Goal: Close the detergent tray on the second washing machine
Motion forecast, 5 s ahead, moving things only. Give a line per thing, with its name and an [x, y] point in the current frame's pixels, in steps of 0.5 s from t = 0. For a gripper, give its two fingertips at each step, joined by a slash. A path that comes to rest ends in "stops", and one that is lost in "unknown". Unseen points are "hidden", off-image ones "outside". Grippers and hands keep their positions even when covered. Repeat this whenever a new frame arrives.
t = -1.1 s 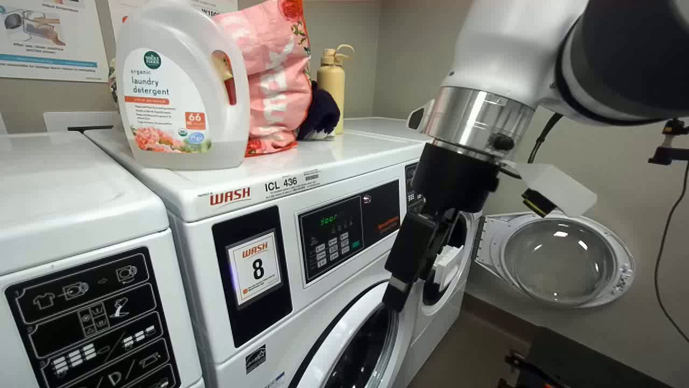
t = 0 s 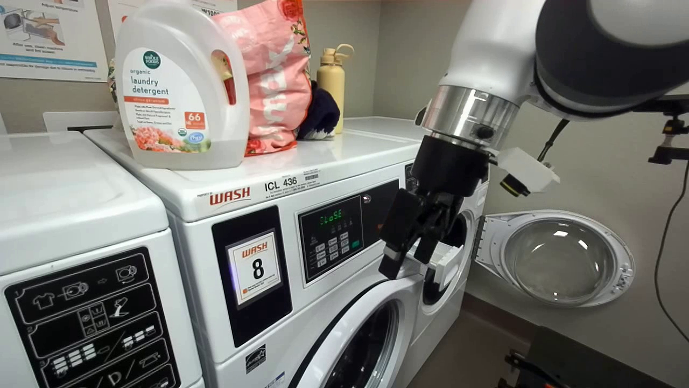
gripper: [417, 259]/[387, 273] [425, 236]/[390, 235] [432, 214]/[394, 202] [451, 205]/[411, 191] [469, 213]/[430, 198] [469, 213]/[429, 198] [461, 214]/[423, 200] [468, 221]/[433, 208] [484, 245]/[449, 233] [489, 267]/[454, 254] [498, 278]/[463, 264]

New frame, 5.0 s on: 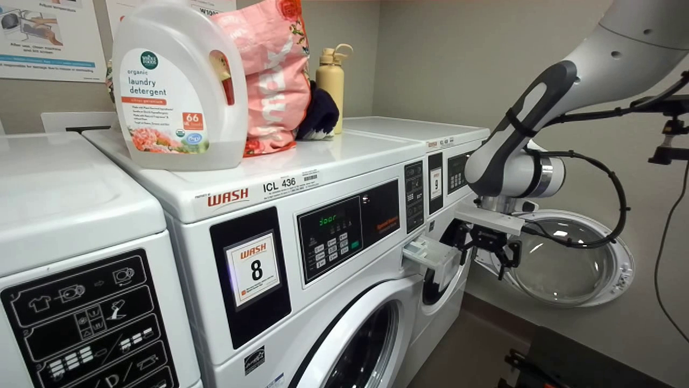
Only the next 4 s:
white detergent tray: [433, 257] [430, 256] [423, 255] [417, 255] stops
gripper: [498, 278]/[463, 264] [490, 280]/[457, 265] [477, 277]/[447, 261] [460, 270]/[432, 254] [445, 265]/[420, 248] [447, 265]/[422, 247] [478, 266]/[450, 251] [497, 242]/[466, 228] [494, 204]/[461, 190]

